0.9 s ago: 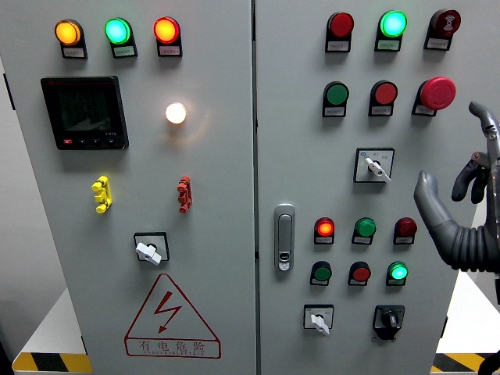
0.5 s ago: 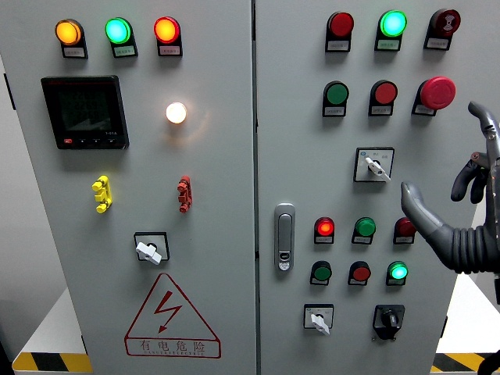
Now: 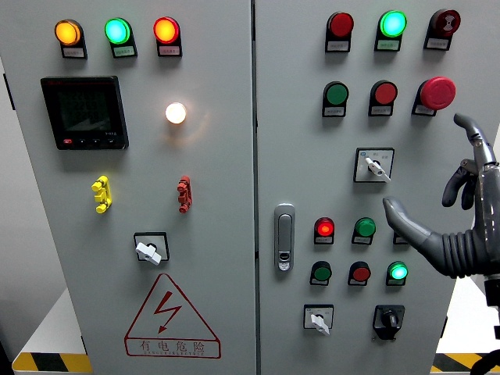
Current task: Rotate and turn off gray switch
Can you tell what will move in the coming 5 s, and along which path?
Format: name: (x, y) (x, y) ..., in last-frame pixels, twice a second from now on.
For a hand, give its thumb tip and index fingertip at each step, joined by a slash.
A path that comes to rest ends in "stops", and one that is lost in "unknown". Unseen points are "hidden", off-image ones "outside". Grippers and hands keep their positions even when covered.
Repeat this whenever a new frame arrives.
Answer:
gray robot hand: (387, 199)/(457, 118) (372, 204)/(421, 153) (363, 204)/(398, 174) (366, 195)/(400, 169) (365, 185)/(398, 167) (364, 181)/(395, 172) (361, 179)/(393, 174) (362, 176)/(390, 176) (366, 170)/(390, 177) (370, 165)/(389, 177) (370, 164)/(387, 179)

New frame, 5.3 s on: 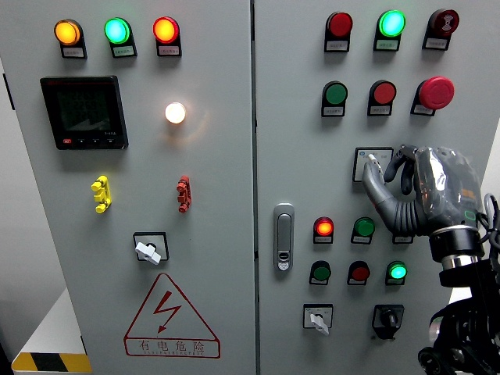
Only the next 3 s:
gray robot hand: (370, 163)/(386, 180) (372, 162)/(386, 180) (380, 159)/(390, 175) (384, 164)/(395, 171) (387, 172)/(403, 161) (399, 178)/(430, 131) (412, 180)/(459, 111)

